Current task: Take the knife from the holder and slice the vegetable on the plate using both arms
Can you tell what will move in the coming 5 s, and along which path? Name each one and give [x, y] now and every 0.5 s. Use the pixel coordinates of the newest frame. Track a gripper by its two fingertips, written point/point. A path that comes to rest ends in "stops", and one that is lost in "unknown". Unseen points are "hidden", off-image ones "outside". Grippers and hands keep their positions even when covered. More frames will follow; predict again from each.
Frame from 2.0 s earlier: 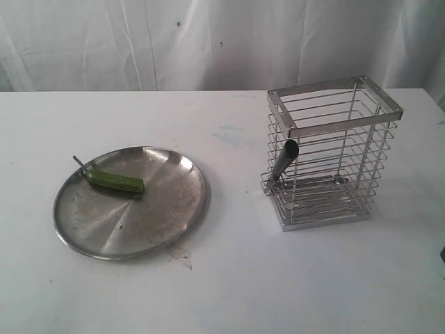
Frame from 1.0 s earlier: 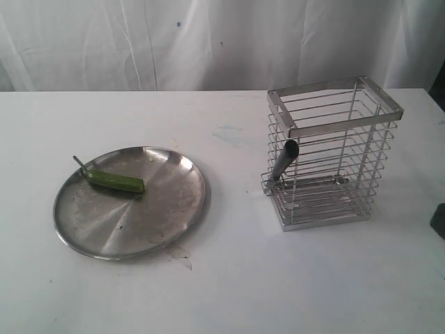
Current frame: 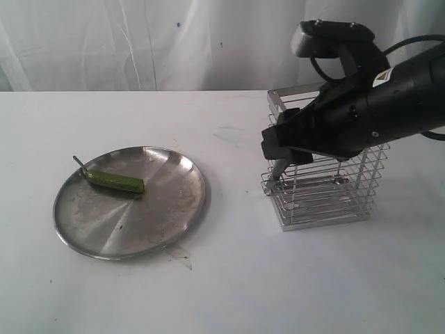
black knife: [280, 166] [276, 164] [275, 162] [269, 162] [274, 166] [303, 166] [316, 155] [257, 148] [181, 173] [161, 200] [140, 239]
wire knife holder: [329, 153] [327, 152] [327, 151] [299, 149] [282, 150] [292, 147] stops
robot's right gripper: [260, 159]/[293, 152] [256, 168]/[284, 162] [261, 161]/[280, 157] [270, 148]/[285, 145] [280, 151]/[293, 147] [314, 149]/[328, 144] [339, 136]/[354, 130] [313, 110]/[327, 103] [174, 167]/[187, 158] [155, 201]/[168, 192] [153, 262]/[165, 251]

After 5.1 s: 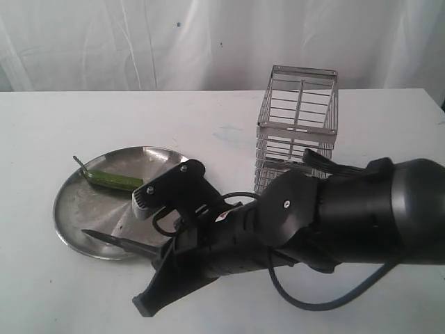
black knife: [135, 248] [140, 248] [149, 243] [152, 241] [159, 224] [167, 207] [173, 195] [172, 186] [166, 180] [158, 186] [155, 189]
robot's left gripper: outside outside outside outside outside outside outside outside [31, 220]/[64, 243] outside [34, 189]/outside
robot's right gripper: [152, 272]/[164, 261] [166, 277]/[177, 266] [177, 280]/[187, 270] [178, 284]/[188, 274] [167, 242]/[180, 234] [181, 240]/[194, 234] [186, 238]/[199, 234] [186, 232]/[199, 226] [181, 232]/[195, 225] [180, 229]/[194, 222] [179, 232]/[193, 225]

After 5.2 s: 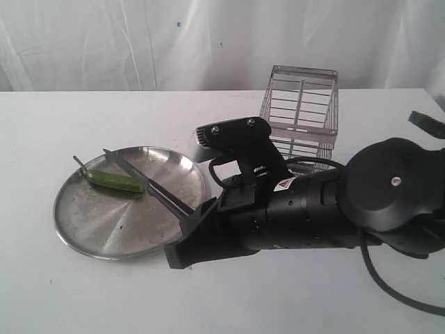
black knife: [154, 190] [151, 195] [148, 199] [154, 186] [172, 155] [185, 143] [191, 143] [191, 145] [184, 159] [178, 204] [172, 199]
long green vegetable: [113, 180] [113, 180] [113, 180] [113, 180] [113, 180] [113, 180] [113, 181] [102, 196] [92, 218] [91, 250] [99, 238]
round metal plate: [130, 202] [130, 202] [130, 202] [130, 202] [130, 202] [130, 202] [130, 202] [128, 209] [125, 212] [122, 209] [122, 209]
robot's left gripper: outside outside [33, 165]/[52, 203] [69, 169]/[87, 195] [95, 157]/[112, 186] [104, 172]/[117, 202] [114, 167]/[126, 197] [110, 180]/[119, 196] [93, 201]/[110, 208] [91, 238]/[111, 239] [99, 221]/[118, 220]
robot's right gripper: [178, 238]/[192, 230] [178, 239]/[191, 231] [174, 256]/[188, 249] [178, 219]/[193, 214] [180, 212]/[195, 207] [203, 182]/[217, 181] [202, 188]/[215, 187] [201, 190]/[215, 188] [200, 204]/[214, 199] [209, 246]/[221, 236] [200, 233]/[211, 223]

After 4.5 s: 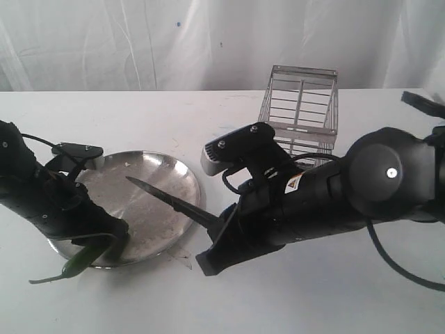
black knife: [178, 204] [172, 199] [169, 209] [165, 218] [157, 223] [157, 221] [157, 224] [157, 224] [157, 224] [157, 225] [157, 232]
long green vegetable: [91, 250] [99, 238] [99, 240] [98, 241] [98, 241] [98, 241] [98, 241] [98, 241] [98, 241] [98, 241] [96, 246]
robot's left gripper: [91, 238]/[111, 239] [99, 221]/[118, 220] [87, 213]/[126, 210] [82, 183]/[121, 180] [82, 182]/[121, 180] [82, 183]/[121, 180] [82, 183]/[122, 180] [93, 201]/[131, 200] [97, 192]/[133, 191] [112, 192]/[147, 194] [113, 202]/[148, 204]
robot's right gripper: [209, 246]/[221, 236] [200, 233]/[211, 223] [207, 245]/[217, 234] [194, 252]/[204, 241] [187, 253]/[197, 242] [186, 250]/[196, 240] [188, 258]/[198, 247] [188, 258]/[198, 248] stops

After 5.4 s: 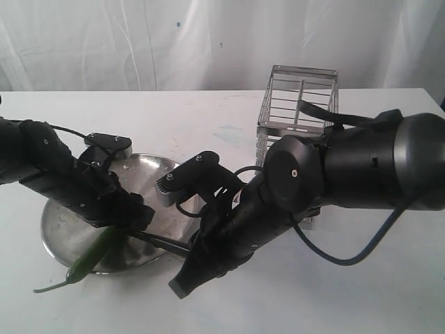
black knife: [156, 241] [156, 241] [157, 244] [156, 243] [155, 241] [153, 239] [150, 237] [146, 237] [143, 238] [145, 239] [149, 240]
robot's left gripper: [116, 217]/[148, 220] [115, 201]/[147, 206] [115, 206]/[147, 210] [115, 229]/[145, 234] [112, 213]/[142, 222] [97, 225]/[127, 237] [87, 233]/[118, 246] [86, 210]/[118, 223] [77, 198]/[110, 208] [82, 212]/[116, 216] [93, 225]/[126, 228]
robot's right gripper: [191, 271]/[201, 260] [192, 274]/[202, 263] [194, 282]/[204, 271] [195, 283]/[205, 273] [195, 283]/[205, 273] [184, 268]/[194, 258] [188, 281]/[197, 271] [178, 274]/[187, 263] [176, 273]/[186, 262] [177, 273]/[186, 263] [184, 277]/[193, 267]

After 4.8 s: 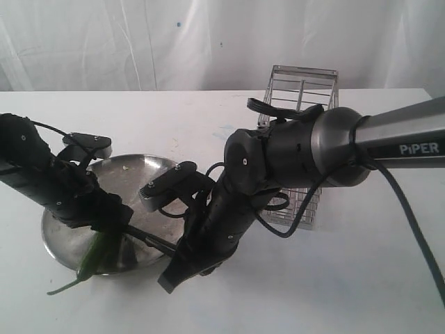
black knife: [148, 239] [150, 241] [151, 244] [146, 244] [132, 241] [123, 242] [117, 240] [128, 237] [136, 233] stops
long green vegetable: [95, 252] [87, 251] [79, 250] [74, 250] [70, 252] [70, 255] [67, 257] [75, 251] [82, 246] stops
robot's left gripper: [92, 227]/[125, 229] [83, 241]/[116, 246] [72, 247]/[105, 252] [72, 246]/[99, 247] [75, 246]/[102, 246] [78, 245]/[104, 245] [59, 226]/[98, 229] [39, 225]/[80, 225] [48, 227]/[89, 221] [57, 208]/[96, 200] [65, 215]/[103, 208]
robot's right gripper: [180, 276]/[189, 266] [191, 278]/[200, 267] [195, 285]/[204, 275] [193, 291]/[202, 280] [175, 284]/[184, 274] [166, 283]/[175, 272] [166, 281]/[175, 269] [175, 282]/[184, 270] [193, 275]/[201, 263] stops

